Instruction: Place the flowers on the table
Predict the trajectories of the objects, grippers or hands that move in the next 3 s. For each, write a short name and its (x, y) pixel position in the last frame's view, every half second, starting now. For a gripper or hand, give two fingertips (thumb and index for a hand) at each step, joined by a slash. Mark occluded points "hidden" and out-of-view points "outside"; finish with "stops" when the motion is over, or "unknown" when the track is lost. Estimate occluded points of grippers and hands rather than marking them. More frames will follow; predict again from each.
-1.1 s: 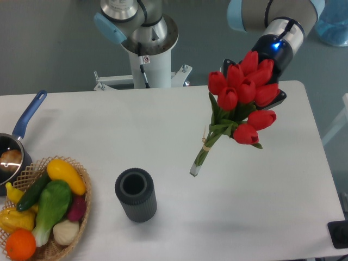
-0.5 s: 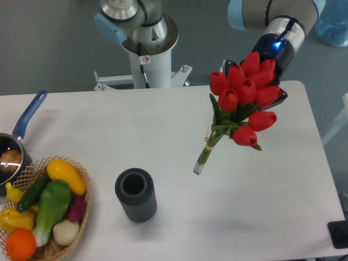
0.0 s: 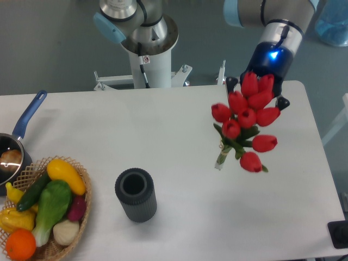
red tulip bouquet: (246, 122) (232, 153) (217, 175) (207, 192) (203, 204) (213, 205) (214, 206)
dark grey ribbed vase: (136, 195) (136, 195) (136, 195) (136, 195) (134, 191) (129, 182) (129, 182)
human hand: outside outside outside outside (123, 244)/(133, 222) (116, 235)/(128, 213) outside
gripper: (244, 135)/(235, 131) (240, 155)/(231, 152) (219, 175)/(211, 172) (213, 188)/(206, 184) (210, 194)/(204, 190) (229, 193)/(217, 188) (244, 197)/(216, 184)

